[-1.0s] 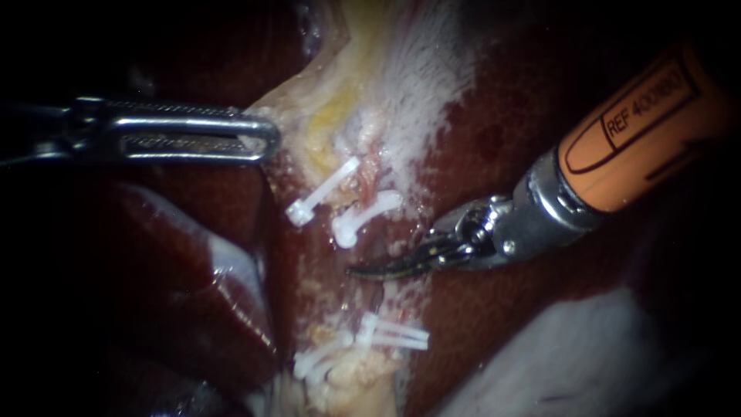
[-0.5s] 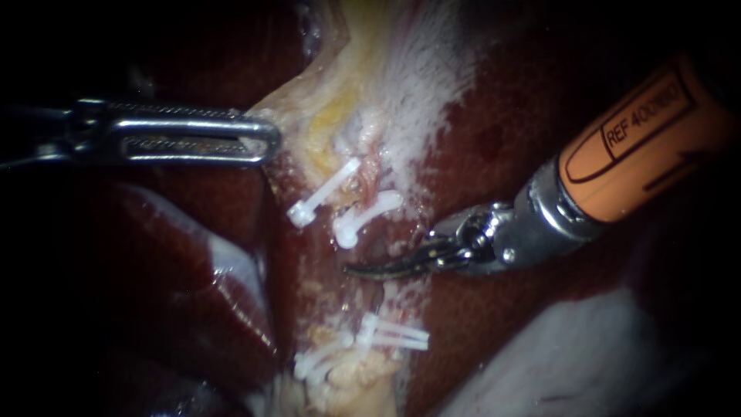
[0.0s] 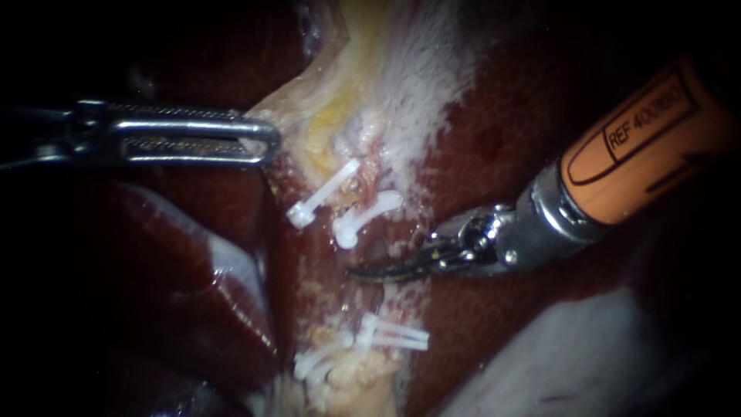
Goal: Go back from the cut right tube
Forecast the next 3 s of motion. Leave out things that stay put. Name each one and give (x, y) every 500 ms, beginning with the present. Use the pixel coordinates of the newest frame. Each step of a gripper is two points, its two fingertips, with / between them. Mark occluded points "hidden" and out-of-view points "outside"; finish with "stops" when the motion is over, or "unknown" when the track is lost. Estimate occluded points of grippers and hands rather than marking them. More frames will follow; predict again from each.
left gripper (forceps): (276, 131)/(278, 149) (276, 132)/(278, 151) (271, 132)/(273, 151) (270, 132)/(272, 151) (276, 139)/(278, 157) (292, 157)/(294, 174) (308, 175)/(310, 191)
right gripper (curved scissors): (345, 271)/(346, 275) (348, 279)/(351, 283) (397, 270)/(399, 306) (439, 256)/(453, 309) (453, 236)/(471, 297) (455, 231)/(472, 294) (456, 227)/(473, 290)

